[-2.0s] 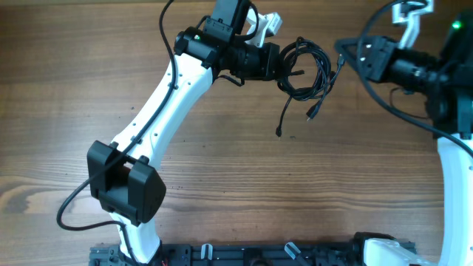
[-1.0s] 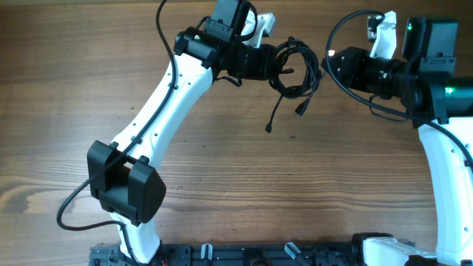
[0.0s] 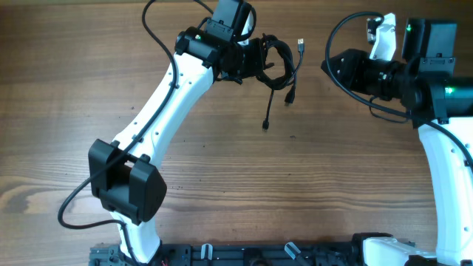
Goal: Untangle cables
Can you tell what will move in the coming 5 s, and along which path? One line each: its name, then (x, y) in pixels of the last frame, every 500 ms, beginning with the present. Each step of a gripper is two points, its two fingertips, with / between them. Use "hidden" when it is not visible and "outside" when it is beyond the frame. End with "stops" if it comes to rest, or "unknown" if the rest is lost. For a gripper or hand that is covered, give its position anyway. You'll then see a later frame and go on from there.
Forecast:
tangled black cable bundle: (278, 68) (260, 80) (242, 92) (224, 104) (224, 104) (224, 104) (224, 104) (224, 104) (228, 104) (234, 97) (242, 84)
robot's left gripper: (262, 66)/(262, 66) (235, 67)/(235, 67) (233, 100)/(234, 92) (203, 110)/(205, 96) (181, 94)/(214, 79) (174, 76)/(208, 69) (180, 83)/(212, 80) (185, 90)/(207, 95) (201, 101)/(211, 102) (210, 66)/(211, 66) (232, 68)/(233, 68)
robot's right gripper: (323, 65)/(334, 69) (323, 66)/(334, 70) (323, 66)/(334, 70) (323, 67)/(334, 71) (323, 67)/(335, 72) (324, 67)/(337, 72) (324, 67)/(338, 73) (317, 70)/(331, 76) (310, 70)/(324, 76) (271, 55)/(284, 56) (245, 55)/(257, 59)

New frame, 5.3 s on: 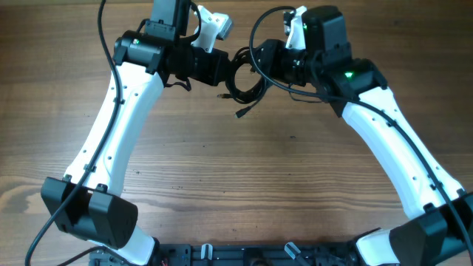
tangled black cable bundle: (246, 78) (239, 81) (221, 78) (213, 77) (213, 77) (226, 77) (234, 76) stops
robot's left gripper: (234, 70)/(234, 71) (242, 77)/(243, 77) (228, 71)/(229, 71) (203, 58)/(203, 58) (203, 61)/(204, 61) (222, 60)/(223, 60) (225, 59)/(226, 59) (226, 57)/(226, 57) (225, 57)/(225, 57) (222, 57)/(223, 57) (222, 62)/(222, 62)
robot's right gripper: (248, 56)/(260, 61) (260, 57)/(263, 59) (265, 83)/(266, 84) (266, 87)/(266, 87) (264, 82)/(264, 82) (255, 72)/(265, 73) (250, 71)/(267, 72) (250, 69)/(267, 72) (249, 69)/(266, 73) (249, 70)/(267, 74) (247, 66)/(265, 70)

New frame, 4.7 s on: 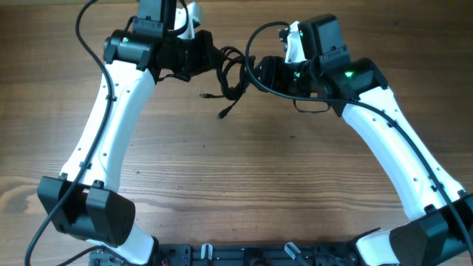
tangled black cable bundle: (234, 75) (234, 75) (237, 75) (241, 75) (252, 92) (256, 99) (254, 103) (244, 97) (233, 87) (232, 72) (234, 71)
robot's left gripper: (222, 59)/(222, 59) (222, 59)/(222, 59) (225, 59)/(225, 58) (228, 59)/(228, 59) (215, 72)/(232, 66) (244, 93)/(253, 91) (251, 108)/(252, 108) (242, 94)/(242, 94) (233, 94)/(234, 93) (231, 69)/(231, 69) (231, 73)/(231, 73)
robot's right gripper: (250, 77)/(267, 81) (247, 64)/(264, 70) (249, 71)/(258, 73) (255, 71)/(255, 71) (260, 84)/(261, 84) (260, 86)/(260, 86) (258, 85)/(261, 86) (248, 85)/(259, 87) (247, 86)/(257, 88) (235, 84)/(244, 84) (233, 75)/(244, 74)

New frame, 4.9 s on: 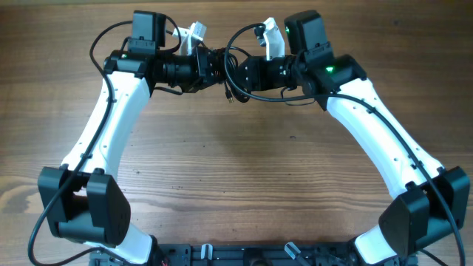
tangled black cable bundle: (234, 72) (236, 69) (250, 77) (291, 79) (268, 119) (255, 134) (255, 130) (260, 105) (261, 82) (259, 77) (260, 75)
robot's left gripper: (232, 74)/(232, 74) (237, 69)/(237, 69) (214, 81)/(214, 81) (128, 83)/(128, 83) (194, 72)/(195, 71) (242, 110)/(248, 110) (243, 121)/(244, 121) (253, 76)/(253, 76) (240, 71)/(241, 71) stops
robot's right gripper: (233, 75)/(243, 74) (230, 73)/(239, 72) (270, 77)/(271, 77) (330, 66)/(331, 66) (260, 89)/(288, 87) (304, 70)/(333, 80) (303, 70)/(332, 81) (276, 69)/(289, 72) (280, 64)/(291, 66) (257, 78)/(267, 75) (253, 88)/(257, 87)

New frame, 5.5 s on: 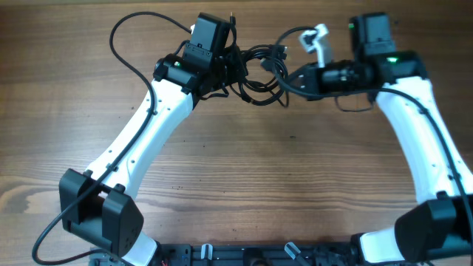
tangled black cable bundle: (261, 73) (271, 59) (271, 79) (269, 96) (266, 103) (268, 102) (244, 94) (260, 95) (257, 95) (253, 85) (247, 50)
robot's left gripper: (239, 67)/(240, 67) (257, 45)/(257, 45) (251, 66)/(251, 66) (258, 84)/(258, 84) (254, 86)/(254, 86) (243, 86)/(244, 85) (222, 81)/(223, 81) (245, 78)/(245, 77) (243, 77)/(243, 77) (230, 77)/(231, 77) (241, 38)/(241, 38)
robot's right gripper: (283, 84)/(283, 84) (343, 70)/(343, 70) (310, 66)/(325, 67) (268, 97)/(276, 85) (262, 110)/(265, 101) (266, 91)/(266, 90) (276, 74)/(276, 73) (256, 100)/(262, 90) (256, 87)/(256, 87) (268, 74)/(268, 73) (273, 76)/(279, 75)

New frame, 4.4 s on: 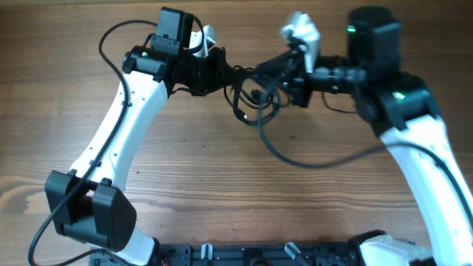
tangled black cable bundle: (256, 93) (245, 50) (255, 49) (231, 53) (227, 53) (225, 93) (225, 98) (231, 93) (209, 89) (228, 94) (246, 98)
robot's left gripper: (237, 77)/(237, 77) (231, 40)/(231, 40) (245, 36)/(245, 36) (204, 24)/(204, 24) (207, 18)/(207, 18) (229, 52)/(229, 52) (231, 60)/(231, 60) (219, 66)/(219, 66) (187, 63)/(188, 63) (235, 54)/(236, 54) (240, 59)/(240, 59)
robot's right gripper: (257, 70)/(257, 70) (275, 85)/(278, 82) (260, 61)/(275, 69) (267, 115)/(267, 115) (287, 109)/(288, 110) (261, 75)/(284, 70) (244, 90)/(259, 84) (264, 80)/(265, 80) (353, 63)/(354, 63) (264, 73)/(278, 66) (254, 91)/(261, 87)

